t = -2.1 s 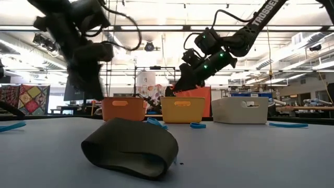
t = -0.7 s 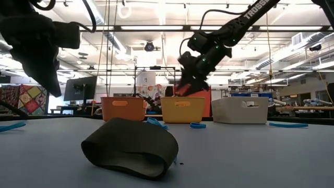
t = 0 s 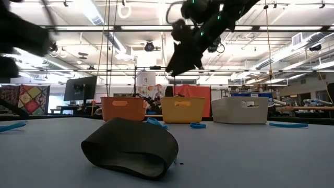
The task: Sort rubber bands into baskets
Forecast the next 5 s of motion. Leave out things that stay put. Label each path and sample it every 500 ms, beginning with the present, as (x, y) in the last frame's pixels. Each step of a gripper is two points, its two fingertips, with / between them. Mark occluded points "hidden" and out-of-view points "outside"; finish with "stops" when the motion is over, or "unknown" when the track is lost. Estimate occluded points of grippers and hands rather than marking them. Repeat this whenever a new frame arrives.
orange rubber band: hidden hidden hidden hidden hidden hidden hidden (153, 53) (153, 64) (160, 82) (169, 93)
robot's left gripper: outside outside outside outside outside (37, 92)/(36, 92) (128, 48)/(127, 48) (151, 38)/(151, 38) (153, 44)/(153, 44) (142, 72)/(142, 70) (121, 90)/(121, 87)
robot's right gripper: (166, 70)/(171, 75) (173, 72)/(176, 74) (175, 69)/(178, 72) (175, 70)/(178, 72) (171, 75)/(175, 78) (155, 65)/(155, 75) (141, 63)/(141, 77) (137, 48)/(137, 61) (137, 57)/(137, 59) (148, 93)/(148, 93) (163, 90)/(163, 90)

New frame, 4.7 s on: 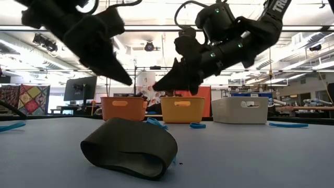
orange rubber band: (164, 90) (173, 96) (178, 95) (178, 96) hidden hidden hidden hidden hidden hidden hidden
robot's left gripper: (131, 83)/(131, 81) (110, 99)/(109, 95) (96, 103)/(93, 100) (94, 104)/(89, 101) (91, 107)/(86, 103) (43, 135)/(32, 131) outside outside outside outside (37, 107)/(36, 107)
robot's right gripper: (154, 87)/(154, 87) (168, 90)/(168, 90) (175, 93)/(177, 94) (171, 90)/(178, 94) (173, 94)/(180, 95) (172, 84)/(179, 85) (170, 68)/(176, 71) (172, 63)/(178, 66) (172, 64)/(178, 66) (172, 64)/(178, 67) (166, 58)/(172, 62)

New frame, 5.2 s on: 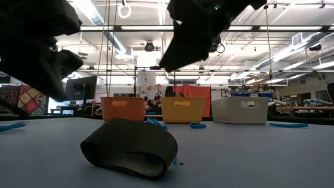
orange rubber band: hidden hidden hidden hidden hidden (122, 104) (117, 85) (118, 84) (130, 94) (151, 99) (172, 100)
robot's left gripper: (61, 99)/(61, 99) outside outside (34, 137)/(33, 137) (113, 106)/(112, 106) (129, 95)/(129, 95) (128, 73)/(128, 73) (127, 71)/(127, 71) (127, 73)/(126, 72) (119, 86)/(119, 83) (116, 92)/(115, 90)
robot's right gripper: (161, 68)/(167, 73) (161, 82)/(166, 85) (161, 82)/(166, 85) (159, 80)/(165, 84) (156, 78)/(161, 80) (163, 88)/(171, 91) (121, 65)/(130, 79) (117, 71)/(127, 82) (128, 85)/(128, 86) (167, 87)/(167, 87) (180, 93)/(180, 93)

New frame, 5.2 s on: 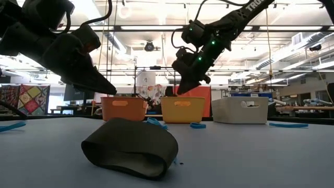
wide black rubber band: (130, 148) (130, 148) (130, 148) (130, 148) (130, 148) (130, 148) (130, 148) (132, 145) (135, 142) (184, 38) (193, 37)
robot's left gripper: (116, 93)/(115, 90) (118, 93)/(116, 91) (128, 93)/(123, 91) (145, 116)/(142, 118) (177, 99)/(175, 97) (199, 61)/(197, 50) (169, 73)/(148, 60) (130, 122)/(100, 128) (120, 145)/(111, 150) (180, 44)/(180, 43) (192, 45)/(191, 45)
robot's right gripper: (178, 93)/(180, 94) (175, 93)/(183, 95) (179, 95)/(185, 99) (153, 64)/(158, 69) (175, 20)/(177, 27) outside/(227, 16) outside outside/(300, 2) outside/(287, 7) (235, 3)/(226, 20) (213, 32)/(204, 45)

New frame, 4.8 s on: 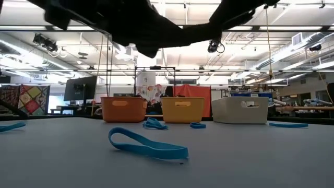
wide black rubber band: (191, 34) (196, 40) (211, 79) (226, 92) hidden hidden hidden hidden hidden hidden hidden
robot's left gripper: (189, 40)/(189, 39) (194, 46)/(194, 45) (188, 81)/(187, 76) (179, 92)/(180, 87) (143, 93)/(143, 87) (143, 92)/(144, 87) (143, 92)/(144, 87) (143, 93)/(144, 89) stops
robot's right gripper: (212, 26)/(205, 37) (211, 40)/(208, 46) (215, 82)/(215, 82) (228, 93)/(228, 93) (233, 96)/(234, 96) (240, 98)/(242, 97) (237, 98)/(242, 97) (250, 83)/(253, 83) (273, 84)/(277, 85) (294, 116)/(296, 116) (300, 128)/(303, 127)

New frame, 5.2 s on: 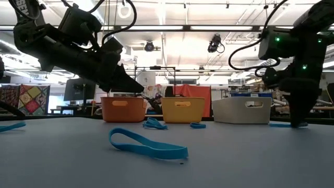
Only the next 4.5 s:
blue rubber band: (289, 125) (257, 106) (209, 78) (201, 79) (193, 80) (191, 78) (190, 77) (190, 74) stops
robot's left gripper: (142, 91)/(144, 90) (149, 84)/(151, 81) (167, 66)/(169, 62) (184, 76)/(187, 71) (186, 79)/(188, 74) (187, 78)/(187, 77) (183, 89)/(185, 85) (184, 85)/(185, 84) (187, 79)/(188, 71) (187, 77)/(188, 74)
robot's right gripper: (295, 128)/(297, 128) (255, 105)/(255, 105) (211, 75)/(211, 75) (200, 77)/(200, 77) (191, 74)/(191, 74) (190, 72)/(190, 72) (191, 71)/(191, 71) (191, 71)/(191, 71) stops

